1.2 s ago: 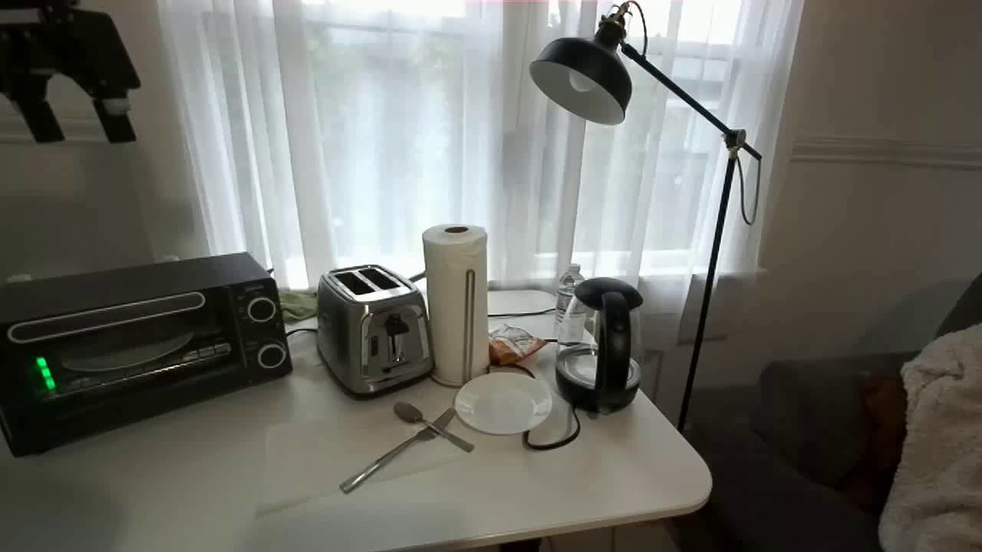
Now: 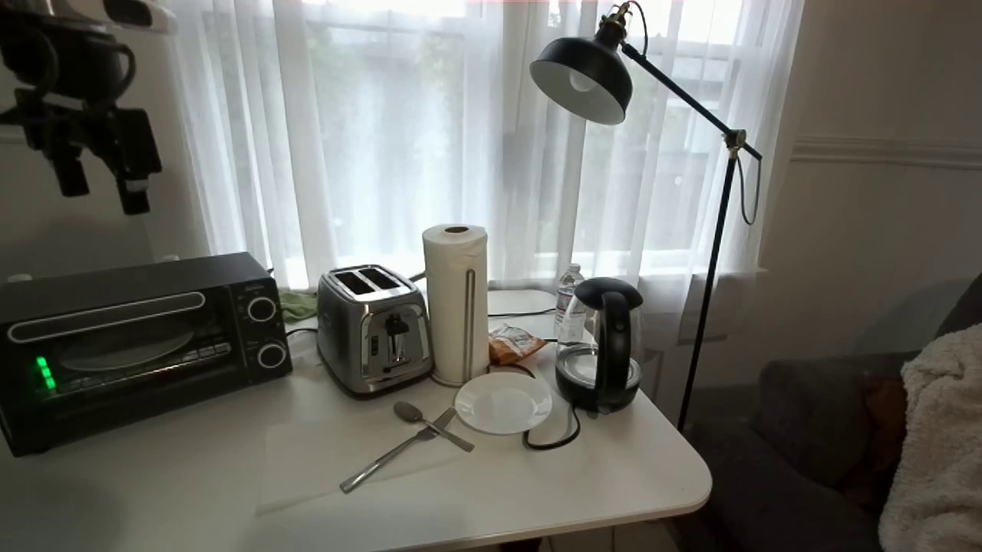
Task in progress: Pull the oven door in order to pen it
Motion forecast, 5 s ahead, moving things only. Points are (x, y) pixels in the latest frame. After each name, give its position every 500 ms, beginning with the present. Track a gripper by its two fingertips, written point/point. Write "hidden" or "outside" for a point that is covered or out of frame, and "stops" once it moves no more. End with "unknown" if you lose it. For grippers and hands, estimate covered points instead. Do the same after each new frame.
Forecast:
gripper: (136, 211)/(79, 195) (150, 280)/(114, 250) (96, 321)/(73, 284) (58, 342)/(35, 303) (66, 340)/(48, 299) (78, 353)/(67, 309) (59, 356)/(53, 308) (59, 374)/(56, 326) (57, 376)/(55, 328) (59, 385)/(57, 330) (80, 413)/(77, 352)

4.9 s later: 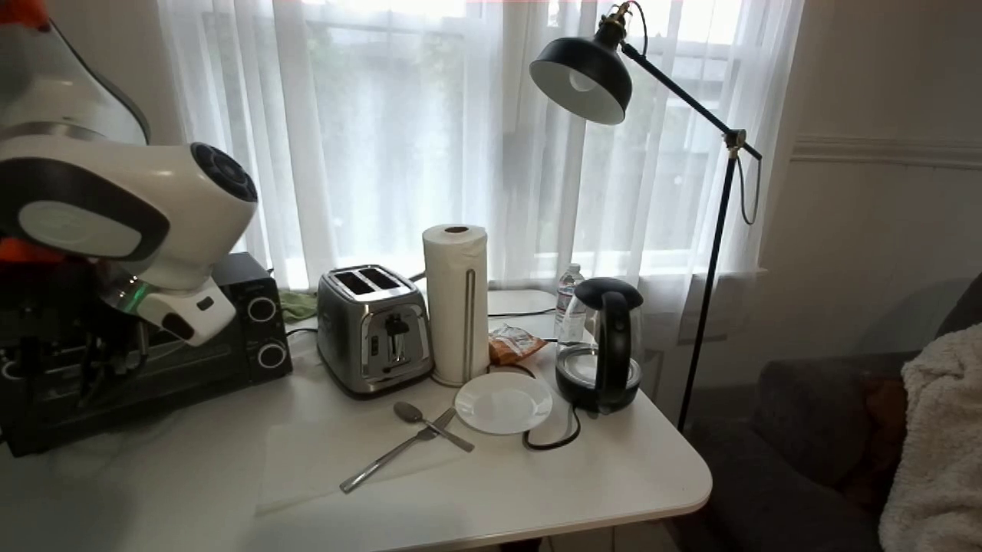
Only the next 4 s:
glass toaster oven door with handle: (121, 366) (121, 381) (124, 398) (126, 415) (130, 428) (133, 439) stops
gripper: (75, 410)/(72, 350) (112, 433)/(111, 371) (118, 460)/(122, 395) (134, 470)/(134, 404) (147, 482)/(146, 418) (149, 492)/(145, 432) (102, 403)/(77, 368) (68, 278)/(30, 254) (32, 236)/outside

